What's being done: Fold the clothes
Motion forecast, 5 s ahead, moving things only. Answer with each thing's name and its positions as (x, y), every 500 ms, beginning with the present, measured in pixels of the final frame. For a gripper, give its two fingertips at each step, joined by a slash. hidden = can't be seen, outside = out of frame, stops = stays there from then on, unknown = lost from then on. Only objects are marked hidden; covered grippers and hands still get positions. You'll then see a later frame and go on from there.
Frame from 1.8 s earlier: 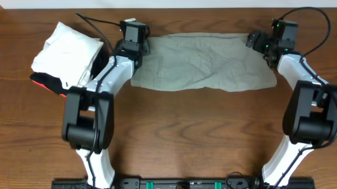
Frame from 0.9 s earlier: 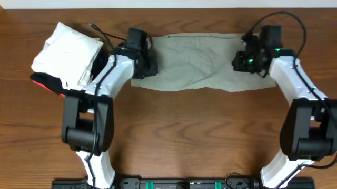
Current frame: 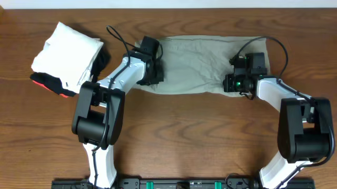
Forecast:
khaki shorts: (203, 65) (206, 81) (209, 95) (207, 95) stops
robot's left gripper: (155, 80)/(156, 80) (156, 97)/(156, 97) (160, 103)/(161, 103) (153, 91)/(160, 92) (143, 88)/(156, 88) (130, 91)/(147, 89) (129, 97)/(146, 94) stops
robot's right gripper: (224, 84)/(224, 84) (225, 97)/(225, 97) (232, 114)/(232, 114) (227, 103)/(227, 103) (217, 98)/(217, 98) (205, 112)/(205, 112) (202, 112)/(202, 112) (200, 114)/(200, 114) (203, 123)/(203, 123) (201, 113)/(201, 113) (202, 107)/(202, 107)

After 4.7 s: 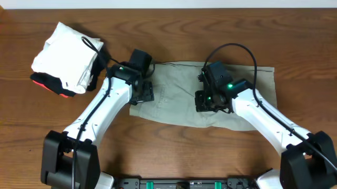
robot's right gripper: (199, 105)/(199, 105) (202, 111)/(202, 111) (203, 95)/(203, 95) (203, 101)/(203, 101) (203, 91)/(203, 91) (203, 92)/(203, 92) (204, 85)/(204, 85) (203, 82)/(203, 82) (203, 82)/(203, 82) (205, 74)/(205, 74) (204, 73)/(204, 73)

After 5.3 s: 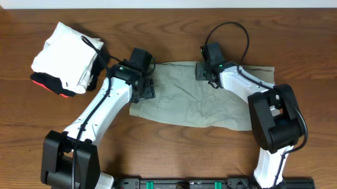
khaki shorts: (205, 96) (205, 96) (205, 96) (205, 96) (205, 96) (205, 96) (210, 95) (206, 95) (199, 92) (200, 91) (205, 91)
robot's left gripper: (129, 94)/(148, 92) (129, 95)/(151, 93) (133, 94)/(157, 93) (133, 95)/(155, 94) (133, 101)/(154, 98) (134, 102)/(155, 100) (150, 104)/(151, 103) (143, 97)/(143, 97) (141, 89)/(141, 89) (148, 78)/(149, 79) (159, 79)/(160, 79)
robot's right gripper: (203, 70)/(203, 70) (215, 72)/(217, 72) (207, 94)/(208, 94) (207, 104)/(207, 104) (207, 104)/(207, 104) (207, 105)/(207, 105) (208, 104)/(208, 104) (206, 100)/(206, 100) (204, 94)/(204, 94) (213, 92)/(213, 92) (236, 91)/(236, 91)

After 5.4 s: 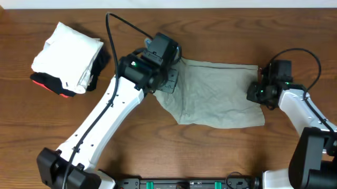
khaki shorts: (209, 91) (212, 91) (214, 91) (216, 91) (219, 90) (222, 91) (221, 92) (218, 92) (216, 91) (213, 91) (212, 90)
robot's left gripper: (167, 78)/(168, 78) (176, 80)/(177, 81) (187, 84)/(187, 84) (198, 86)/(198, 86) (209, 88)/(210, 88) (214, 92)/(215, 93) (210, 96)/(210, 96) (200, 86)/(201, 86) (191, 75)/(191, 75) (189, 73)/(189, 73) (188, 75)/(188, 75)
robot's right gripper: (250, 94)/(252, 95) (258, 97)/(260, 97) (259, 98)/(261, 98) (260, 100)/(261, 100) (259, 100)/(260, 101) (257, 100)/(258, 100) (246, 93)/(246, 93) (213, 90)/(213, 90) (196, 92)/(196, 92) (183, 93)/(183, 93) (182, 92)/(182, 92)

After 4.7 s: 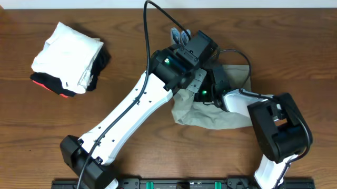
robot's left gripper: (189, 73)/(189, 74) (188, 75)/(188, 75) (188, 75)/(188, 75) (202, 82)/(202, 82) (209, 87)/(209, 87) (216, 93)/(218, 94) (227, 95)/(230, 97) (202, 82)/(207, 84) (174, 77)/(179, 78) (181, 90)/(186, 91) (187, 100)/(192, 101)
robot's right gripper: (182, 93)/(182, 93) (193, 87)/(193, 87) (239, 98)/(239, 98) (247, 99)/(247, 99) (247, 100)/(247, 100) (247, 100)/(247, 100) (247, 100)/(247, 100) (250, 90)/(251, 91) (237, 89)/(237, 89) (228, 108)/(228, 108) (233, 129)/(233, 129)

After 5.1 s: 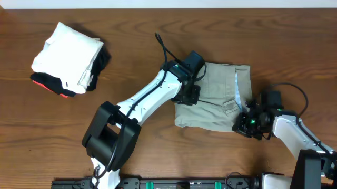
robot's left gripper: (187, 100)/(192, 101) (187, 102)/(190, 102) (188, 101)/(191, 101) (186, 98)/(190, 98) (201, 101)/(204, 102) (193, 119)/(196, 120) (189, 123)/(191, 123) (187, 102)/(189, 102) (184, 104)/(186, 104) (183, 108)/(185, 108) (183, 108)/(185, 108)
robot's right gripper: (233, 129)/(233, 129) (226, 108)/(226, 108) (229, 109)/(229, 109) (226, 114)/(226, 114) (226, 114)/(226, 114) (226, 114)/(226, 114) (225, 115)/(225, 115) (228, 109)/(228, 109) (235, 73)/(235, 73) (236, 66)/(236, 66) (229, 76)/(229, 76)

